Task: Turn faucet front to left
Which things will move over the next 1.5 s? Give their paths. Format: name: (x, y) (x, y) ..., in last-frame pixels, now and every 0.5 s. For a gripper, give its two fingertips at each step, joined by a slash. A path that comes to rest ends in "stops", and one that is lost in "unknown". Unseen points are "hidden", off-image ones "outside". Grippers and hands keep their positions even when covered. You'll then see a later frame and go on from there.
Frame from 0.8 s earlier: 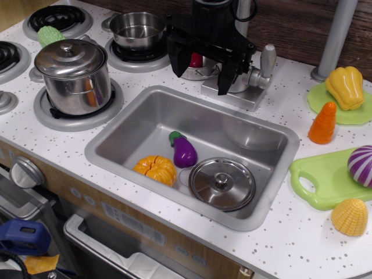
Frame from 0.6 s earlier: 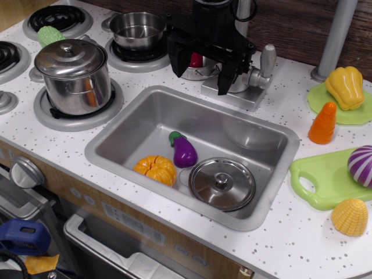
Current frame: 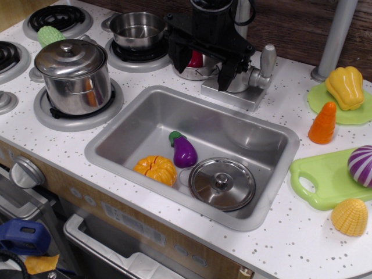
black robot gripper: (180, 73)/(222, 91) (178, 42)/(217, 57) (172, 32)/(199, 43) (167, 24)/(185, 33)

